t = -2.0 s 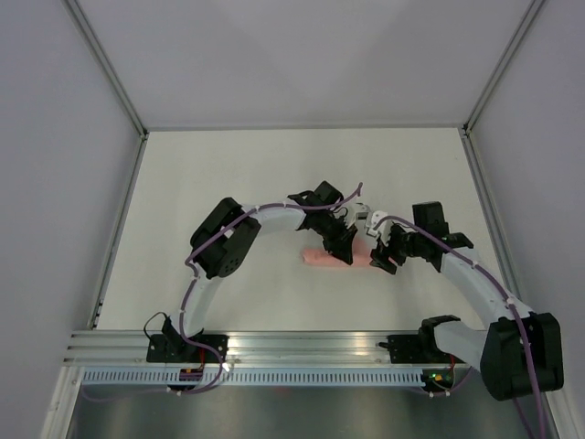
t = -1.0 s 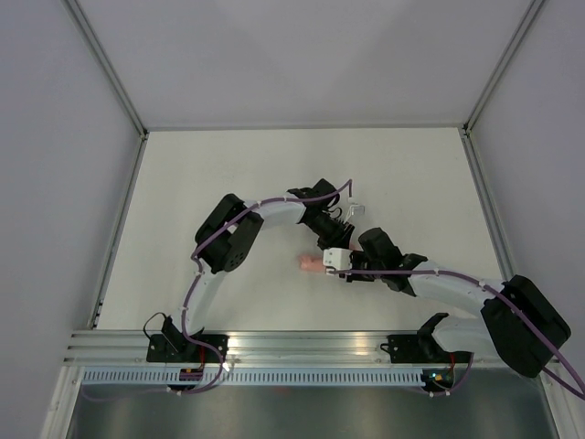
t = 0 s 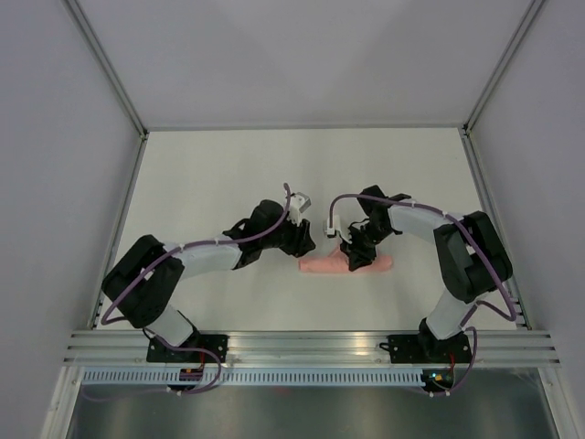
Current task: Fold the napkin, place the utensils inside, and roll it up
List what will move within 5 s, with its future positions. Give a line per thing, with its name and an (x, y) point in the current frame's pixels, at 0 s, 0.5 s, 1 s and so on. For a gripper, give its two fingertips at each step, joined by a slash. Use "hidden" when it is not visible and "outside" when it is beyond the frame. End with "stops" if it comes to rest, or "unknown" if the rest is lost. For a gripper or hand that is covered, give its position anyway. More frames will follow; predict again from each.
rolled pink napkin: (346, 264) (345, 265) (347, 267) (350, 270) (353, 273) (356, 276) (353, 273) (350, 272) (347, 273) (347, 267) (342, 255)
robot's left gripper: (306, 240)/(315, 245) (330, 261)/(337, 276) (339, 261)/(343, 273) (346, 271)/(347, 273) (351, 275)/(351, 277) (353, 276)/(353, 278) (351, 273)/(352, 275) (350, 273)/(350, 274) (348, 274)/(349, 275) (341, 256)/(345, 261) (299, 201)/(309, 203)
robot's right gripper: (350, 269)/(349, 264) (347, 270)/(347, 266) (349, 273)/(348, 270) (352, 276)/(351, 269) (351, 259)/(353, 248) (367, 224)/(375, 211) (382, 240)/(392, 222) (365, 278)/(369, 255) (355, 281)/(356, 262) (352, 271)/(352, 264) (347, 260)/(348, 255)

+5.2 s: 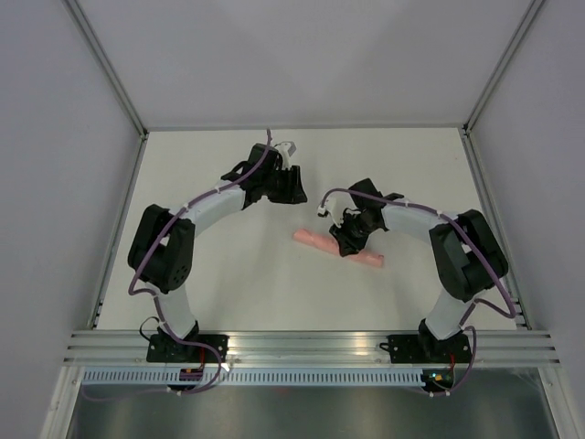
rolled pink napkin: (338, 248) (319, 238) (309, 231) (302, 224) (300, 219) (299, 219) (299, 219) (300, 217) (300, 214) (303, 212) (307, 210)
robot's left gripper: (294, 198)/(306, 199) (281, 212)/(294, 209) (275, 211)/(288, 206) (269, 213)/(283, 208) (275, 215)/(289, 209) (278, 210)/(292, 203) (280, 203)/(294, 196) (279, 202)/(291, 198) (281, 200)/(293, 197) (285, 196)/(299, 194) (293, 191)/(307, 191)
robot's right gripper: (342, 254)/(343, 250) (317, 243)/(320, 241) (304, 236)/(307, 236) (297, 227)/(300, 227) (295, 221)/(298, 222) (294, 219)/(297, 220) (293, 219)/(296, 219) (297, 213)/(303, 215) (304, 207)/(310, 209) (308, 211)/(314, 212) (323, 201)/(329, 202)

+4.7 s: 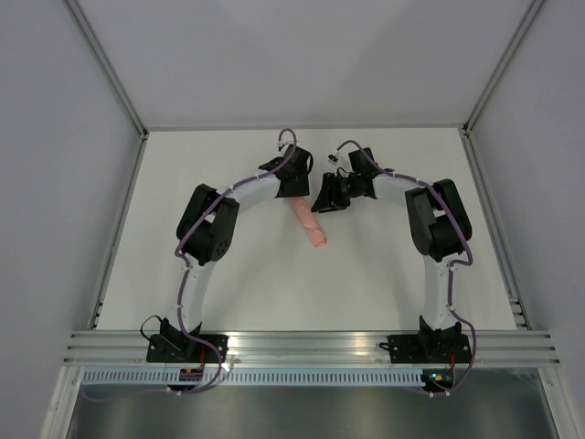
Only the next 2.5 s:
robot's left gripper: (289, 193)/(304, 192) (297, 190)/(311, 190) (298, 188)/(314, 191) (282, 157)/(301, 160) (243, 197)/(264, 201) (236, 207)/(257, 211)
robot's right gripper: (313, 209)/(320, 210) (329, 193)/(335, 194) (343, 186)/(351, 185) (369, 184)/(380, 183) (399, 183)/(417, 178) (401, 193)/(422, 187)

